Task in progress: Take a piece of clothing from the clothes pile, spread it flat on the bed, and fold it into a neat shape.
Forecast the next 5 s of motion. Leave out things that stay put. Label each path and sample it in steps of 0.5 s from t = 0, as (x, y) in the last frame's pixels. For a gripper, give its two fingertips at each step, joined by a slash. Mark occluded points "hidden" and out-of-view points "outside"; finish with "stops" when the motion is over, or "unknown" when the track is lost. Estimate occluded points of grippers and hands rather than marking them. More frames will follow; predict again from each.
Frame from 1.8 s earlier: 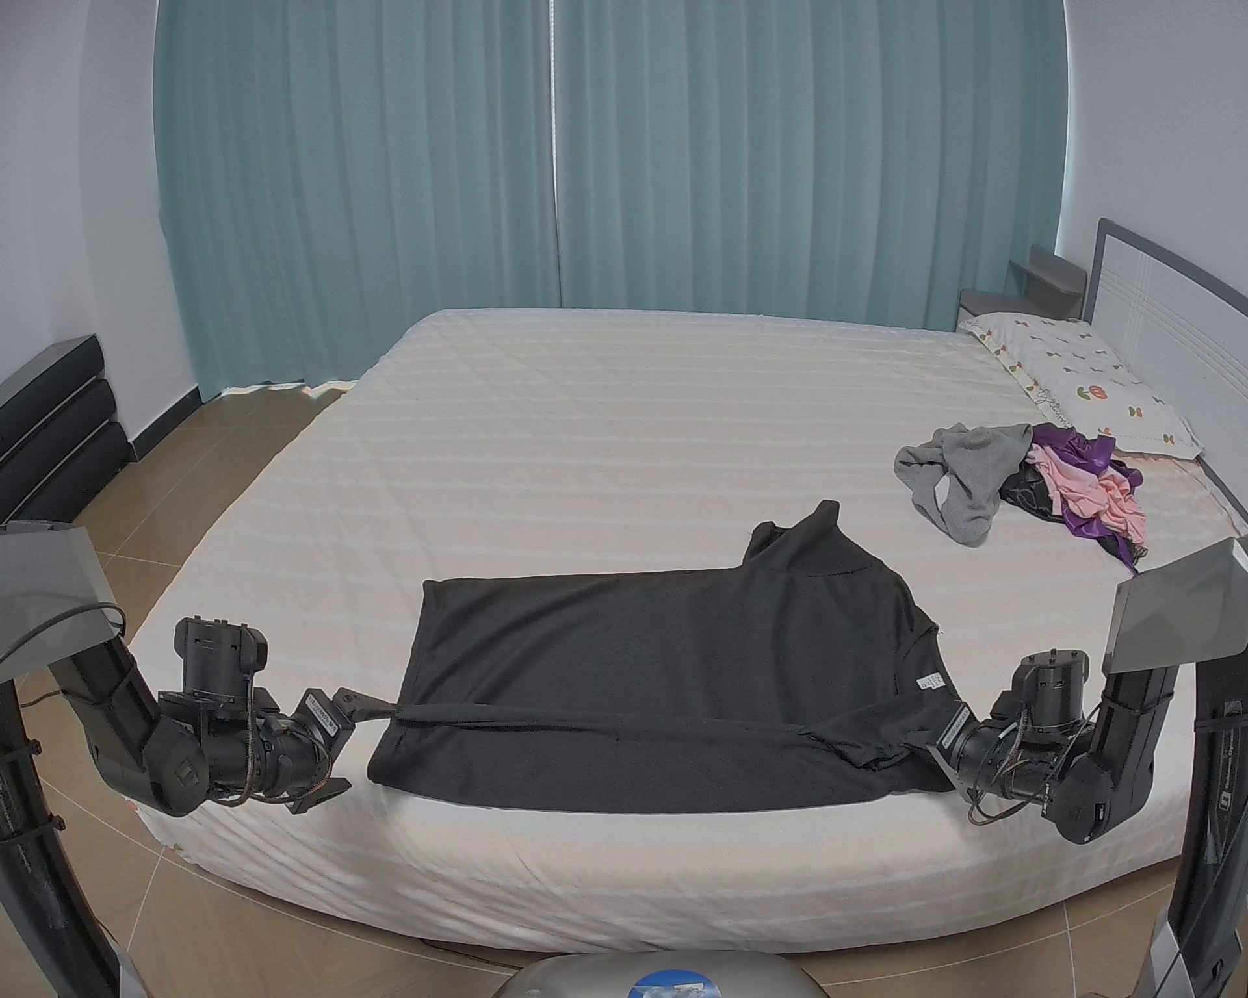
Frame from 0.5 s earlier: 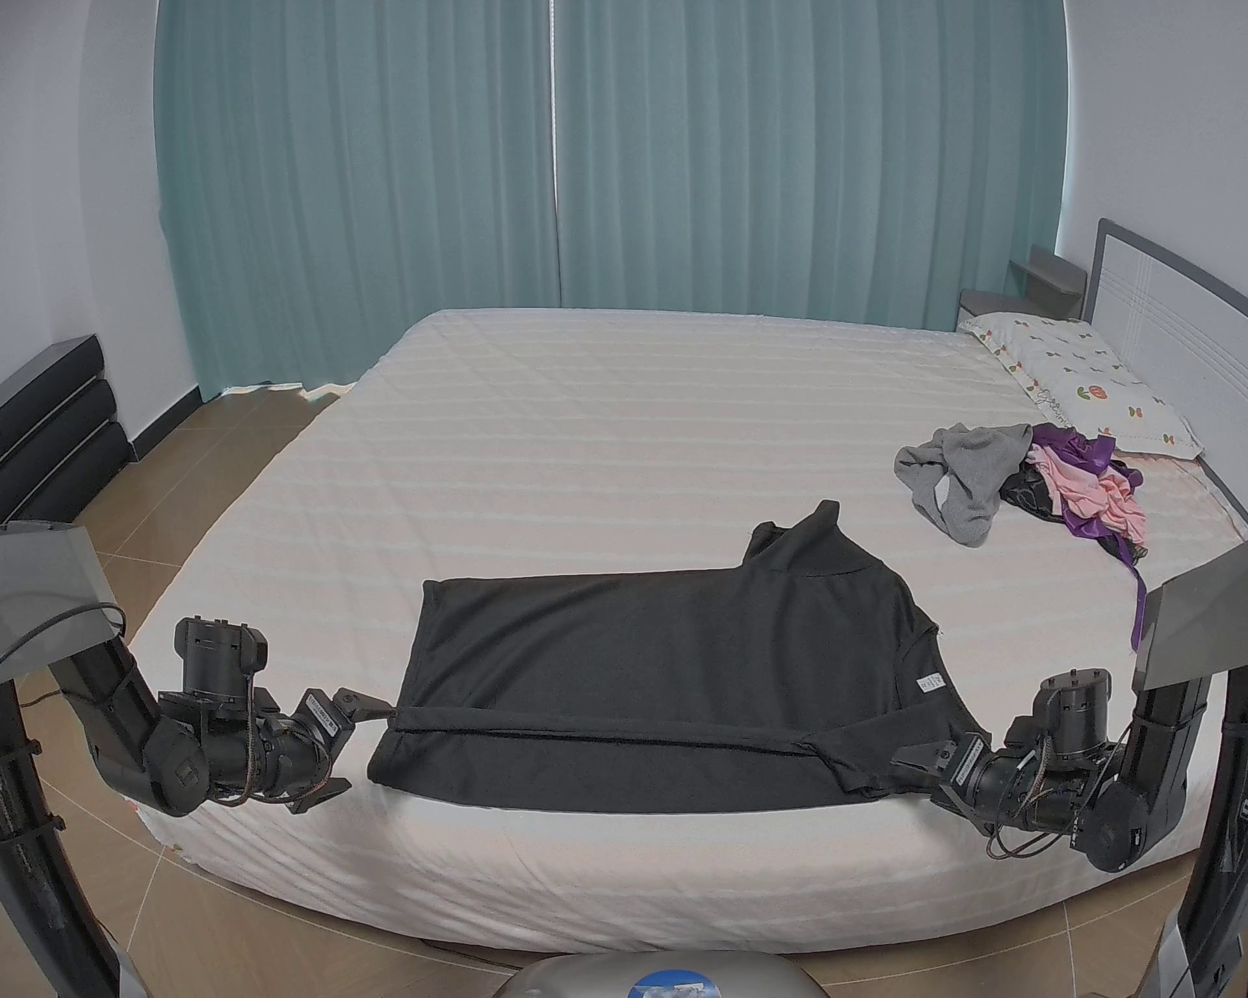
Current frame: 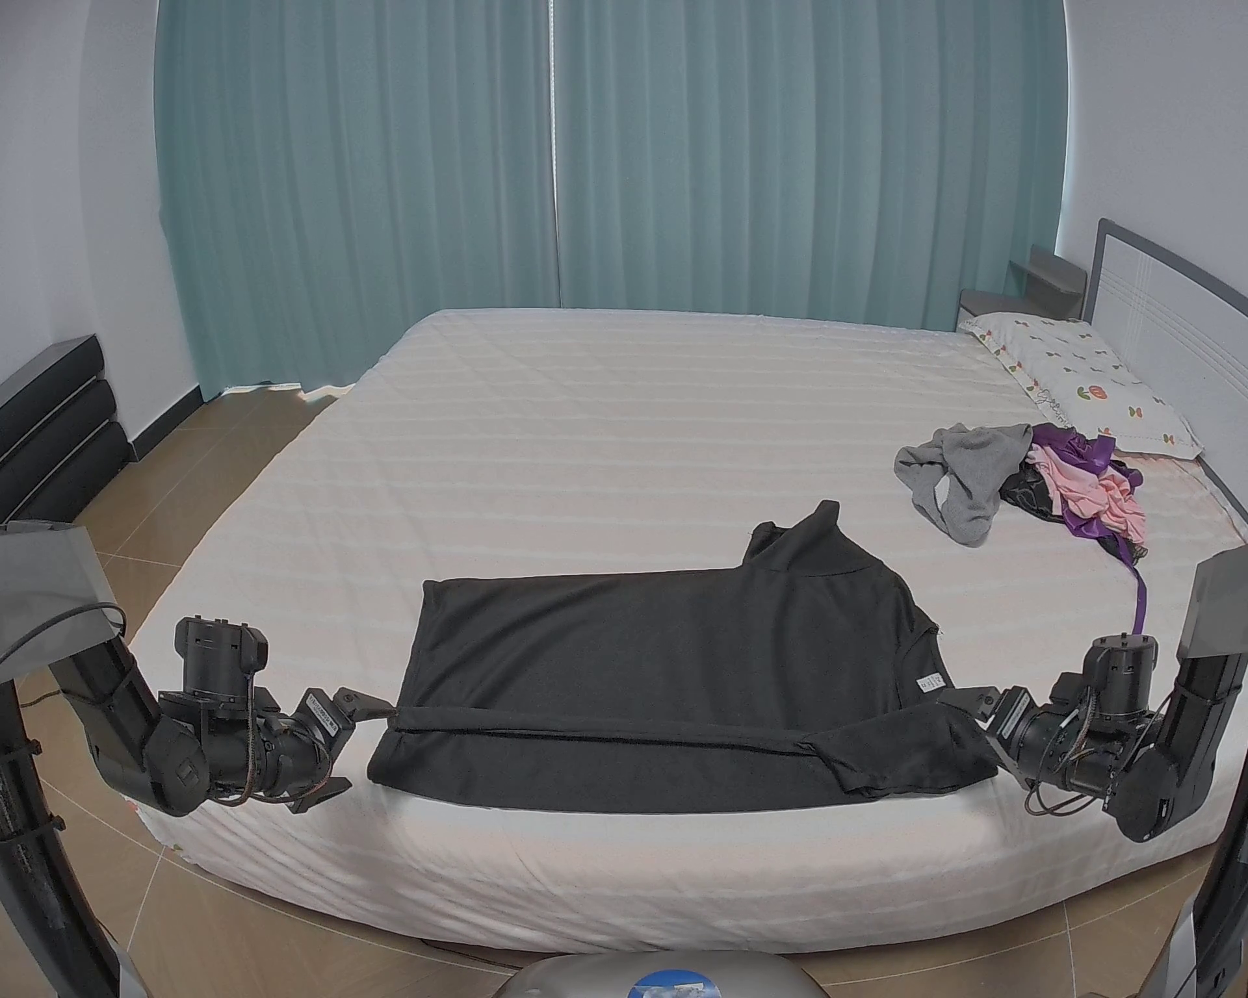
black T-shirt: (686, 684) (686, 684) (686, 684) (686, 684) (688, 698) (681, 709) (661, 711) (644, 719) stops
robot's left gripper: (349, 783)/(392, 714) (349, 783)/(392, 714) (349, 783)/(393, 715) (349, 783)/(393, 714) (350, 781)/(392, 712) (349, 777)/(392, 707) (346, 774)/(390, 705) (362, 767)/(412, 702) (367, 766)/(419, 702) (351, 718)/(397, 653) (322, 703)/(365, 639)
robot's right gripper: (944, 695)/(982, 746) (931, 701)/(969, 747) (939, 743)/(942, 745) (950, 743)/(954, 747) (954, 702)/(991, 746) (964, 688)/(1000, 734) (965, 685)/(1000, 731) (962, 687)/(997, 734) stops

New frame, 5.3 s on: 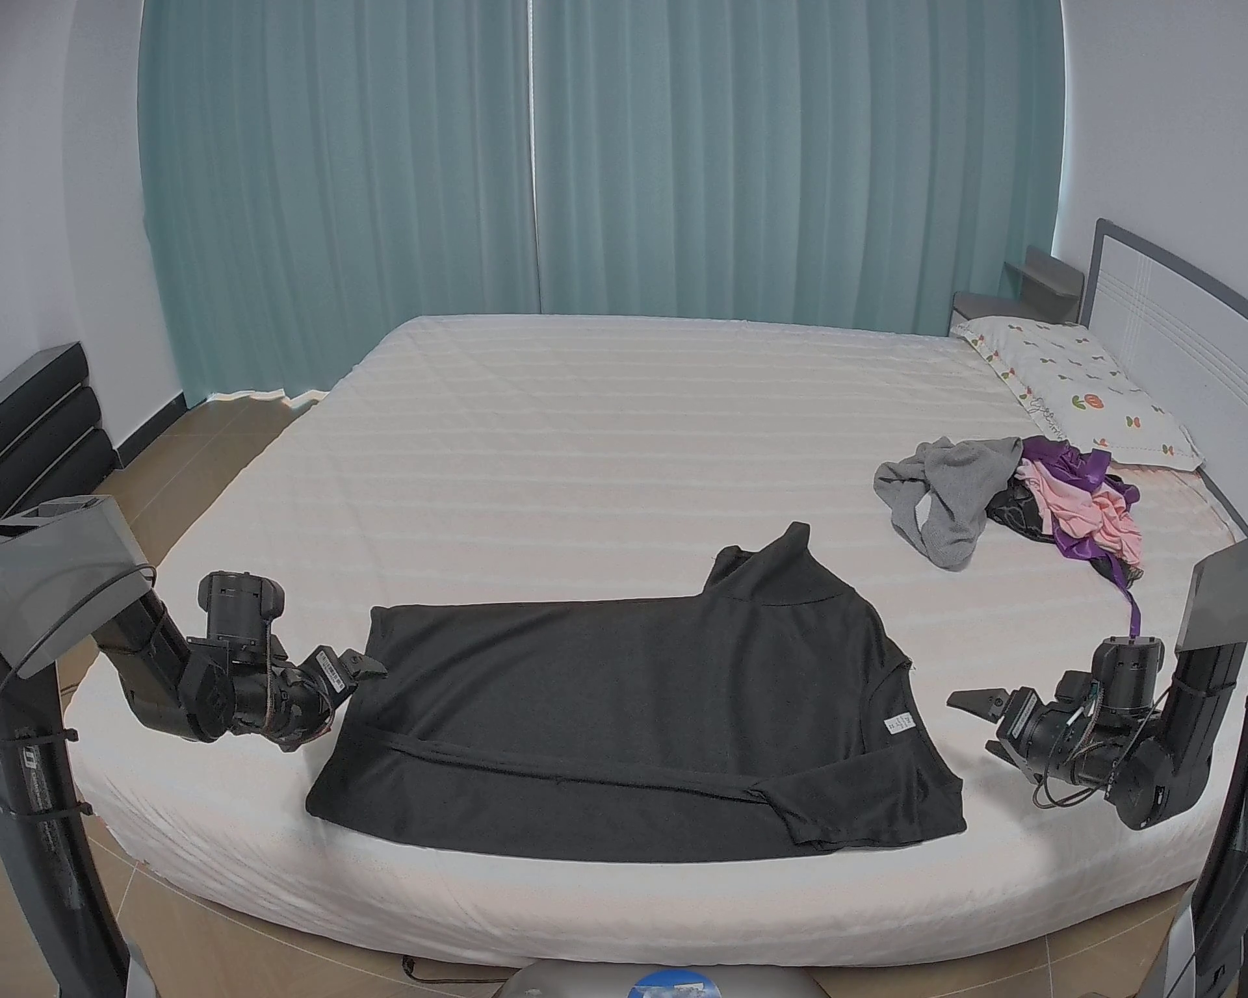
robot's left gripper: (328, 728)/(382, 676) (355, 728)/(395, 694) (354, 722)/(357, 719) (340, 717)/(378, 679) (340, 732)/(395, 695) (347, 735)/(401, 701) (363, 730)/(367, 728) (341, 717)/(344, 715) (323, 715)/(326, 712) stops
robot's right gripper: (952, 696)/(989, 742) (946, 700)/(984, 745) (941, 700)/(979, 744) (925, 679)/(965, 717) (906, 689)/(947, 723) (903, 696)/(943, 729) (905, 694)/(946, 728) (900, 692)/(942, 725) (867, 703)/(914, 725) (862, 722)/(910, 737) (896, 730)/(898, 730)

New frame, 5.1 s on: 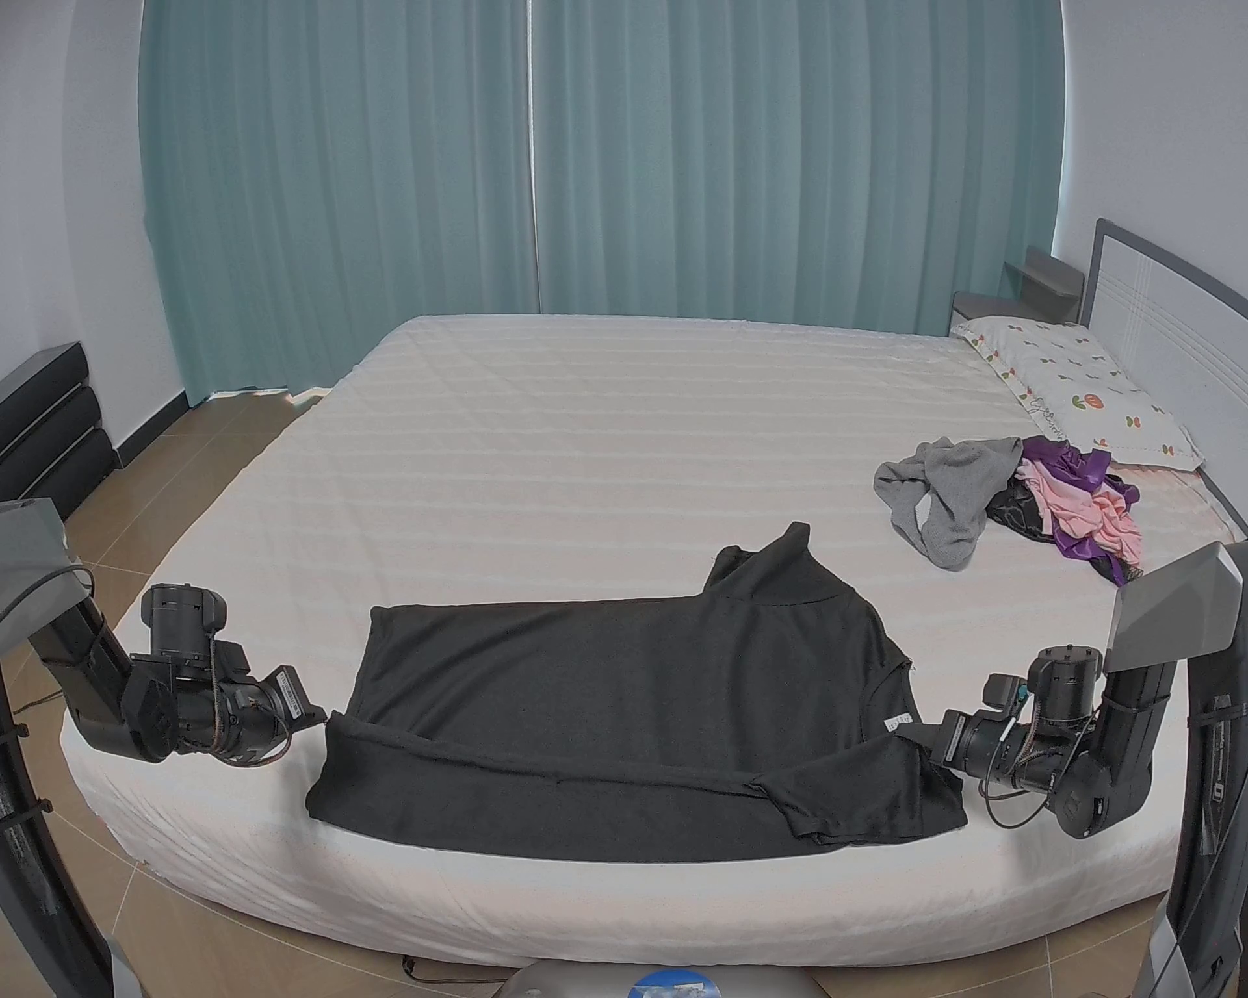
robot's left gripper: (321, 720)/(324, 717) (310, 728)/(313, 726) (296, 730)/(299, 728) (320, 722)/(337, 707) (354, 718)/(410, 695) (369, 722)/(425, 709) (377, 719)/(380, 719) (344, 710)/(347, 709) (316, 713)/(319, 711) (297, 725)/(300, 724) (287, 750)/(290, 749)
robot's right gripper: (901, 725)/(904, 726) (925, 723)/(927, 724) (936, 713)/(938, 714) (924, 717)/(927, 718) (915, 727)/(917, 728) (913, 730)/(915, 731) (913, 729)/(916, 730) (916, 723)/(918, 724) (930, 708)/(932, 709) (951, 722)/(952, 723) (967, 730)/(969, 731)

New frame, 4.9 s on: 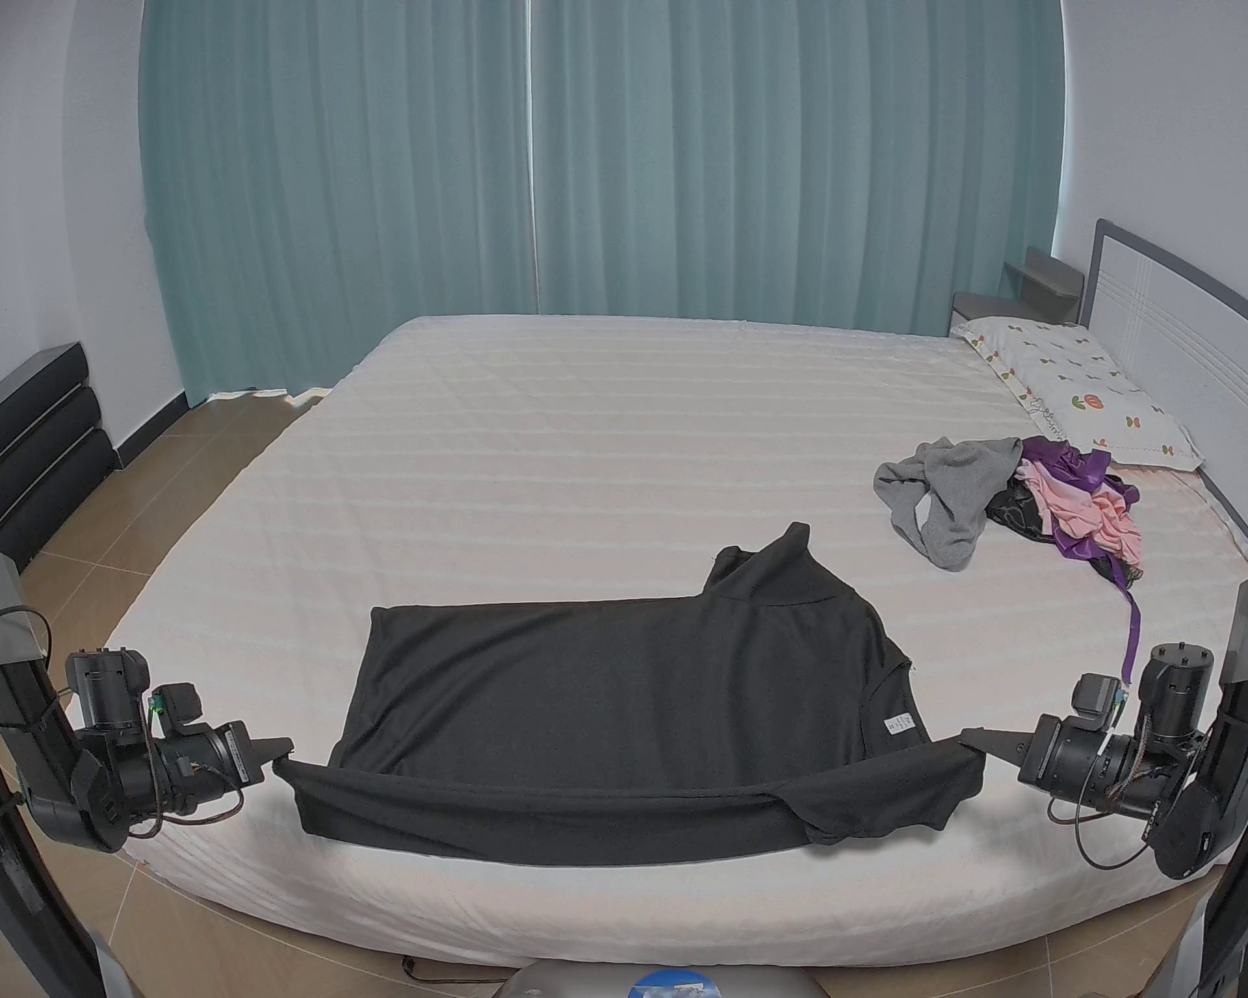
black T-shirt: (642, 725) (642, 727) (642, 729) (642, 729) (642, 729) (642, 729) (642, 729) (643, 735) (647, 743) (654, 750) (660, 757)
robot's left gripper: (287, 747)/(290, 746) (285, 762)/(289, 761) (286, 752)/(289, 751) (316, 734)/(319, 733) (332, 737)/(335, 736) (343, 750)/(346, 749) (322, 765)/(375, 742) (298, 748)/(344, 706) (294, 743)/(340, 700) (293, 747)/(339, 704) (305, 719)/(350, 674)
robot's right gripper: (966, 731)/(968, 732) (967, 750)/(969, 751) (970, 759)/(972, 761) (944, 740)/(947, 741) (924, 737)/(927, 738) (918, 746)/(920, 747) (899, 732)/(939, 754) (924, 696)/(959, 727) stops

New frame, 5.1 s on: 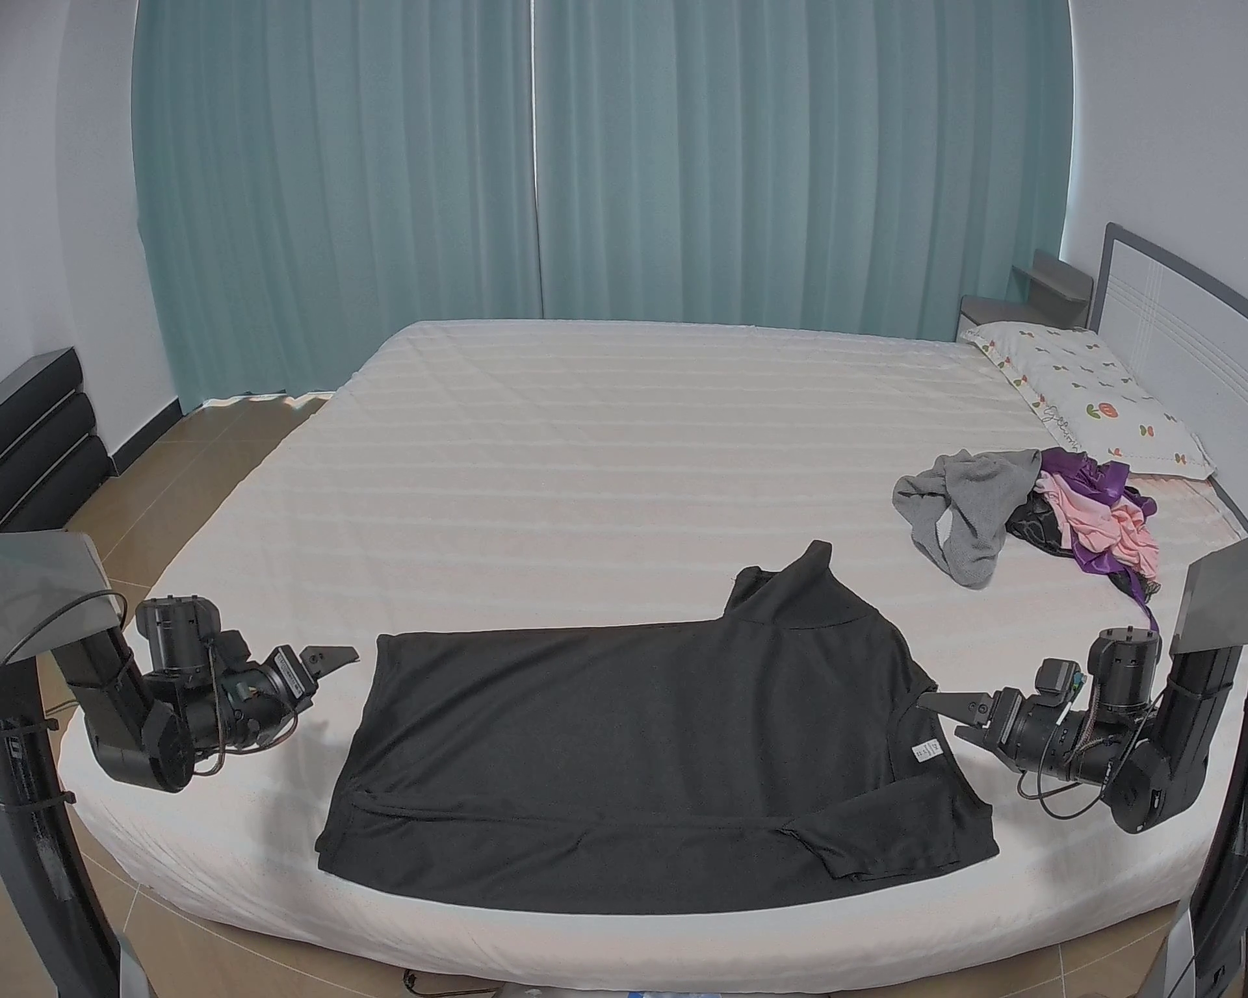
robot's left gripper: (310, 703)/(355, 658) (354, 626)/(400, 583) (375, 642)/(425, 603) (393, 641)/(409, 630) (384, 624)/(386, 622) (377, 606)/(380, 603) (379, 605)/(382, 602) (381, 607)/(384, 605) (383, 608)/(385, 606) (383, 608)/(385, 606) (377, 596)/(380, 593)
robot's right gripper: (923, 697)/(958, 727) (920, 700)/(955, 730) (907, 704)/(944, 733) (906, 703)/(943, 732) (898, 681)/(935, 709) (860, 607)/(903, 639) (834, 575)/(883, 606) (831, 572)/(879, 603) (833, 585)/(874, 611) (869, 599)/(872, 601) (890, 570)/(893, 572)

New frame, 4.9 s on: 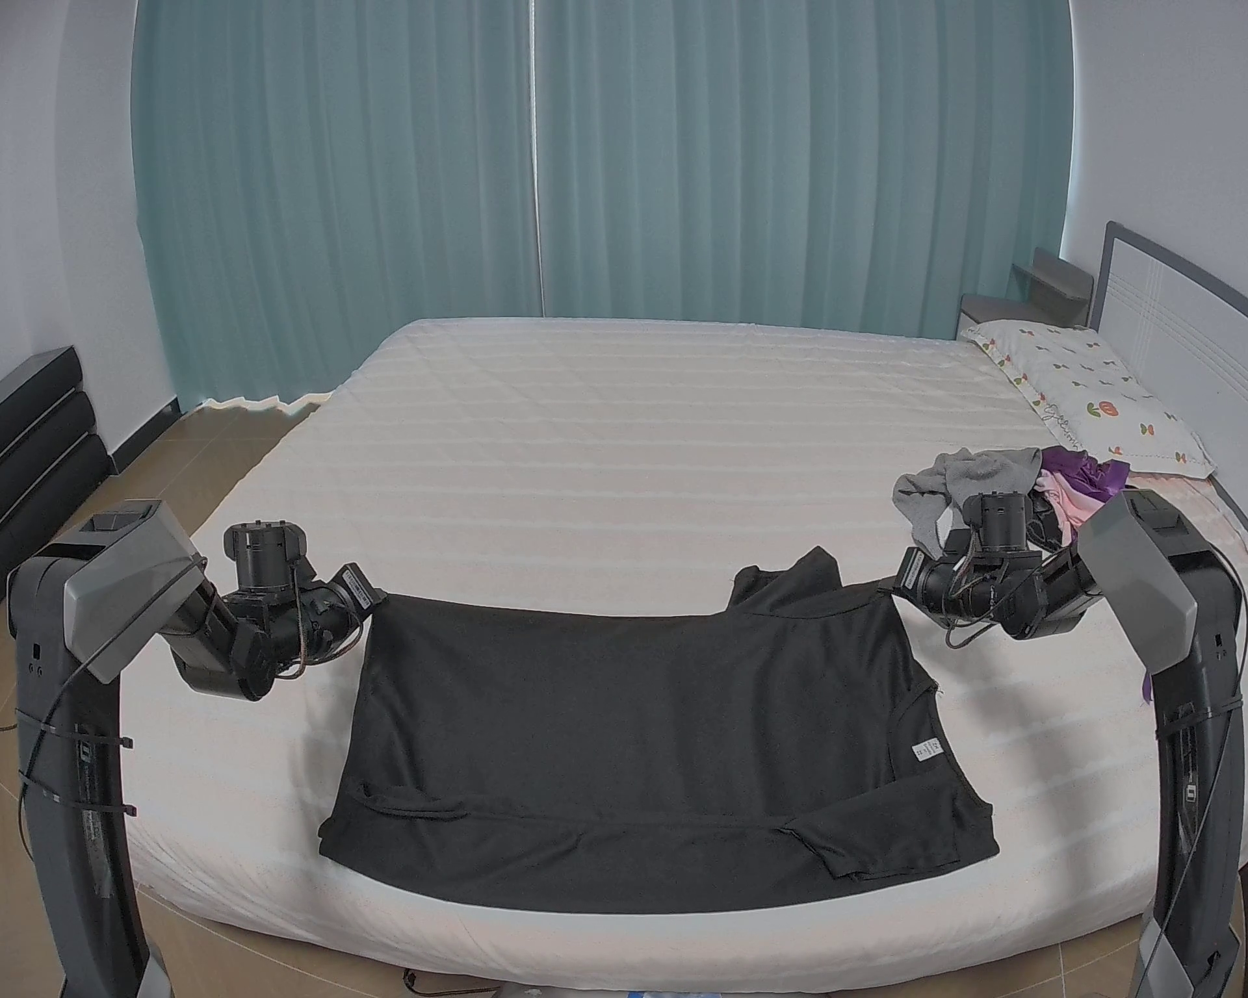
black T-shirt: (657, 748) (655, 739) (653, 739) (653, 741) (654, 746) (655, 762) (660, 784) (665, 794) stops
robot's left gripper: (379, 600)/(382, 598) (371, 581)/(374, 579) (364, 584)/(366, 581) (362, 580)/(364, 578) (361, 597)/(364, 594) (351, 626)/(354, 624) (350, 679)/(353, 677) (358, 731)/(362, 729) (338, 754)/(384, 735) (331, 718)/(388, 680) (365, 702)/(418, 666)
robot's right gripper: (884, 582)/(887, 584) (907, 557)/(909, 560) (906, 562)/(909, 564) (913, 556)/(915, 559) (919, 575)/(921, 577) (930, 611)/(932, 613) (947, 671)/(949, 673) (944, 722)/(946, 723) (930, 727)/(956, 740) (929, 676)/(972, 711) (924, 661)/(966, 699)

